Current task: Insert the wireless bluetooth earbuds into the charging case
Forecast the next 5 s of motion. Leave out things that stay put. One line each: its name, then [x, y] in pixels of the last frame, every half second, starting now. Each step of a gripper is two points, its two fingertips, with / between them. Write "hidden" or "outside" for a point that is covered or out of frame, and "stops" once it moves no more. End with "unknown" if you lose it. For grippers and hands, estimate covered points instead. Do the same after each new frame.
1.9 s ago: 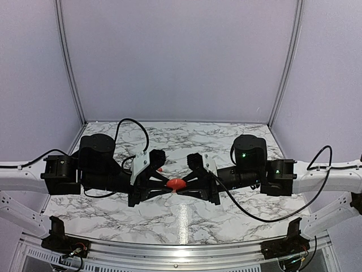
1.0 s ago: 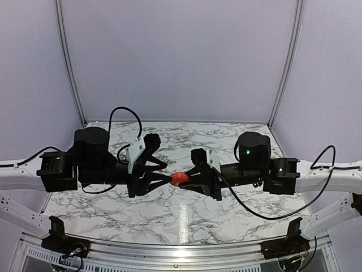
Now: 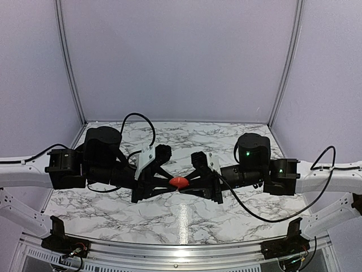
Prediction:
red charging case: [179, 183] [178, 185] [176, 185] [170, 144] [169, 140] [171, 140] [176, 145] [180, 148] [181, 147] [181, 147] [185, 144]
robot's left gripper: [176, 182]/[177, 188] [175, 187]/[175, 193] [174, 186]/[175, 192] [167, 146]/[171, 145] [165, 139]/[167, 134] [168, 144]/[170, 139] [177, 152]/[179, 148] [180, 153]/[182, 149] [180, 152]/[182, 147] [180, 152]/[183, 147] [175, 155]/[182, 142]
robot's right gripper: [179, 191]/[179, 184] [178, 195]/[177, 189] [178, 198]/[177, 181] [196, 166]/[210, 133] [187, 166]/[197, 146] [186, 157]/[194, 144] [180, 161]/[186, 150] [181, 156]/[186, 148] [182, 152]/[185, 148] [183, 150]/[186, 144] [186, 147]/[189, 143]

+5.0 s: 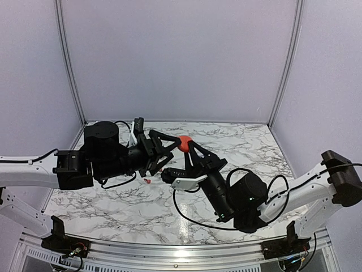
red charging case: [185, 144] [202, 132] [187, 155] [184, 164] [184, 166] [183, 168] [182, 171] [180, 174] [180, 168] stops
robot's left gripper: [173, 155]/[181, 141] [139, 121]/[153, 120] [165, 150]/[171, 176] [177, 161]/[179, 178] [179, 164]/[181, 175] [185, 162]/[186, 169] [182, 170]/[183, 177] [181, 170]/[182, 177] [180, 165]/[181, 172] [180, 161]/[181, 168] [180, 162]/[181, 169]
robot's right gripper: [187, 147]/[190, 142] [202, 137]/[207, 131] [188, 161]/[190, 154] [185, 173]/[184, 166] [186, 172]/[186, 165] [186, 172]/[186, 165] [185, 175]/[185, 158] [182, 177]/[183, 163] [182, 177]/[182, 167] [182, 179]/[182, 168] [182, 180]/[181, 169]

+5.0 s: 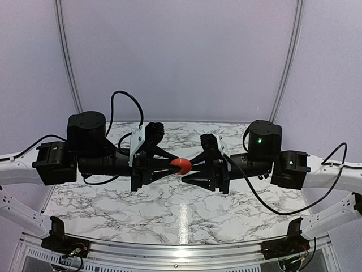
red charging case: [181, 167] [182, 167] [182, 168] [182, 168] [183, 170] [185, 170] [193, 163] [197, 163] stops
robot's left gripper: [180, 162]/[181, 169] [181, 163]/[182, 170] [182, 164]/[183, 171] [180, 157]/[183, 171] [173, 149]/[177, 161] [161, 142]/[165, 151] [138, 153]/[147, 157] [147, 168]/[152, 175] [145, 176]/[147, 182] [147, 175]/[148, 180] [149, 181]/[149, 183]
robot's right gripper: [182, 180]/[181, 169] [181, 179]/[181, 167] [181, 176]/[181, 170] [182, 177]/[181, 170] [183, 181]/[183, 174] [186, 181]/[186, 174] [194, 171]/[194, 166] [198, 173]/[198, 167] stops

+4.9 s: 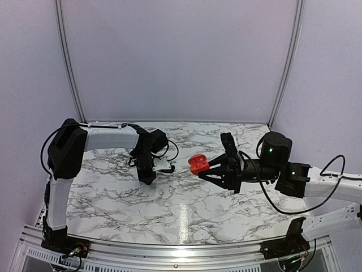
red charging case: [199, 164] [201, 161] [204, 157] [203, 159] [201, 156] [205, 152] [207, 152] [211, 151] [211, 153] stops
red earbud: hidden hidden [155, 133] [164, 139] [167, 148] [176, 148] [176, 157] hidden hidden hidden hidden
robot's left gripper: [148, 181]/[149, 184] [152, 175]/[153, 177] [157, 129]/[159, 129] [168, 138]/[166, 138] [170, 144]/[167, 143] [178, 143]/[176, 143] [179, 153]/[177, 154] [159, 149]/[162, 150] [138, 182]/[140, 183] [135, 186]/[141, 188] [145, 166]/[154, 170]
robot's right gripper: [199, 174]/[199, 169] [199, 174]/[199, 169] [203, 167]/[204, 162] [203, 169]/[203, 164] [201, 168]/[200, 162] [203, 162]/[204, 155] [205, 161]/[207, 154] [210, 160]/[211, 153] [209, 162]/[211, 155] [209, 163]/[210, 156] [212, 165]/[214, 159]

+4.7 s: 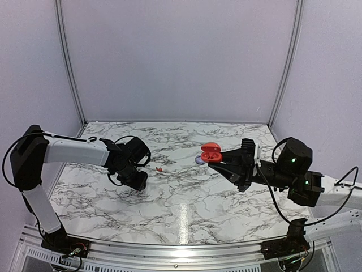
red charging case: [211, 153] [214, 157] [216, 158] [216, 158] [215, 159] [215, 160] [214, 160] [214, 160] [215, 160] [211, 160] [205, 153]
red earbud: [159, 169] [159, 169] [159, 169] [159, 170] [160, 170] [160, 171] [161, 172] [160, 173] [160, 174] hidden [164, 136]
robot's left gripper: [136, 184]/[145, 187] [153, 157]/[162, 160] [157, 159]/[166, 161] [159, 165]/[168, 166] [160, 177]/[169, 179] [155, 174]/[163, 176] [158, 165]/[164, 167] [159, 170]/[163, 172] [160, 172]/[163, 173] [159, 151]/[162, 152] [165, 133]/[167, 135]
robot's right gripper: [209, 163]/[211, 156] [212, 169]/[214, 163] [214, 168]/[215, 162] [214, 168]/[216, 162] [214, 169]/[216, 163] [214, 170]/[215, 163] [213, 170]/[214, 164] [213, 170]/[214, 164] [212, 171]/[214, 164] [208, 172]/[210, 166] [204, 163]/[207, 156]

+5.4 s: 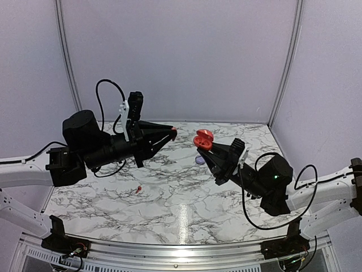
red charging case: [203, 140] [200, 134] [198, 136] [198, 137] [199, 136] [200, 134] [200, 133] [202, 134] [187, 167] [183, 175] [182, 177]
red earbud: [174, 133] [188, 133] [194, 131] [196, 132] [197, 133] [196, 132] [194, 132] [198, 134] [184, 171] [179, 179] [181, 181]
robot's left gripper: [174, 129]/[176, 132] [189, 131]/[191, 134] [193, 127]/[196, 130] [196, 129]/[198, 131] [197, 130]/[200, 133] [196, 129]/[199, 132] [190, 127]/[198, 136] [179, 136]/[188, 149] [170, 136]/[175, 168] [177, 154]/[177, 184] [180, 156]/[181, 184]
robot's right gripper: [199, 148]/[203, 142] [195, 142]/[199, 137] [193, 144]/[197, 140] [192, 145]/[196, 141] [192, 144]/[196, 140] [193, 142]/[197, 138] [194, 141]/[198, 137] [198, 140]/[202, 136] [186, 176]/[187, 169] [183, 186]/[182, 179] [182, 188]/[181, 181]

